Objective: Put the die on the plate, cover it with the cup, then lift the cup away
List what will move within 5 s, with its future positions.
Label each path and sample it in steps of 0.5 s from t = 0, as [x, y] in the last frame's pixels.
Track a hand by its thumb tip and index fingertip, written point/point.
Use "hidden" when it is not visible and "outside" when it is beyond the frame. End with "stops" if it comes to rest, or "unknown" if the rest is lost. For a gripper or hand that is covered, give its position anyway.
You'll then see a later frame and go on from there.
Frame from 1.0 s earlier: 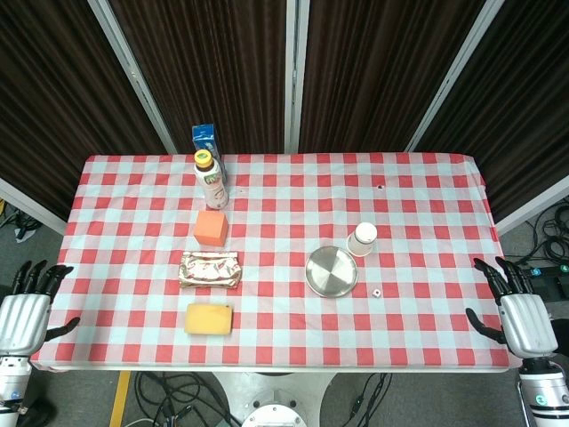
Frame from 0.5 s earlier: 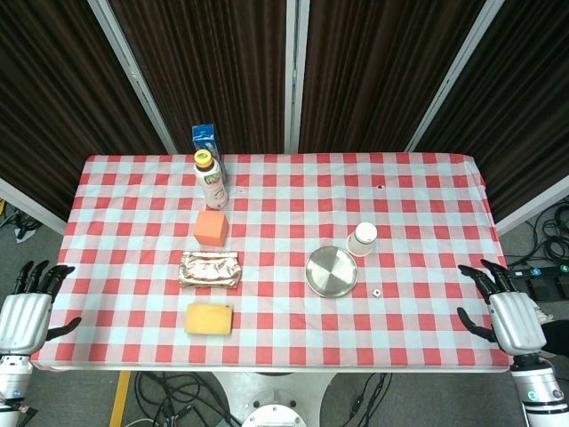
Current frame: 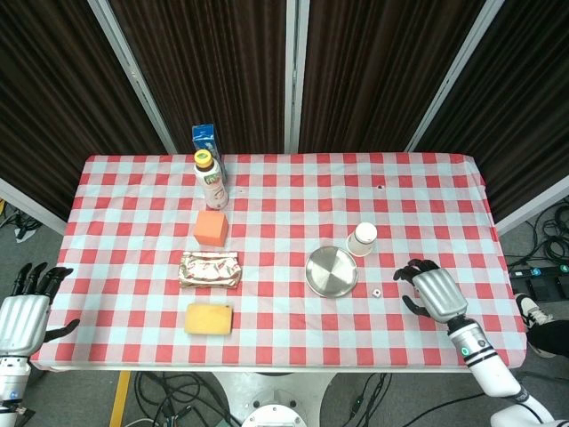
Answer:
small white die: [376, 293] [376, 293] [374, 293] [344, 282] [332, 279] [331, 278] [331, 278] [331, 278] [331, 278] hidden hidden
white paper cup: [362, 239] [362, 239] [362, 239] [362, 239] [362, 239] [362, 239] [362, 239] [362, 239] [360, 238] [341, 263] [333, 271]
right robot hand: [404, 297]/[395, 278] [384, 298]/[373, 284] [377, 296]/[370, 287] [346, 285]/[339, 275] [336, 278]/[317, 253] [376, 257]/[365, 219] [380, 252]/[375, 210] [364, 249]/[363, 215] [358, 245]/[357, 220] [341, 272]/[334, 249] [332, 281]/[324, 259]

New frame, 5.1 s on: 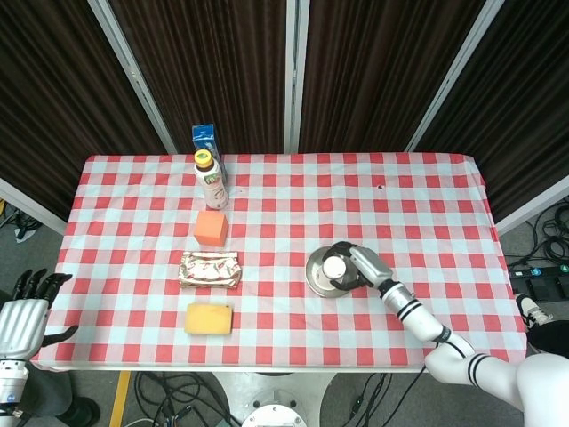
round metal plate: [332, 271] [331, 275] [328, 277] [327, 280] [326, 283] [325, 284] [325, 285] [325, 285] [327, 283] [325, 288] [325, 288]
white paper cup: [332, 271] [327, 274] [325, 278] [326, 269] [327, 270] [327, 274] [326, 276] [326, 276] [326, 280] [338, 260] [353, 243]
right robot hand: [331, 282]/[323, 260] [327, 285]/[318, 263] [325, 289]/[316, 267] [327, 278]/[318, 257] [328, 279]/[319, 258] [329, 283]/[319, 262] [327, 286]/[317, 265] [327, 287]/[316, 265] [327, 290]/[316, 269] [339, 269]/[330, 247] [358, 251]/[352, 217]

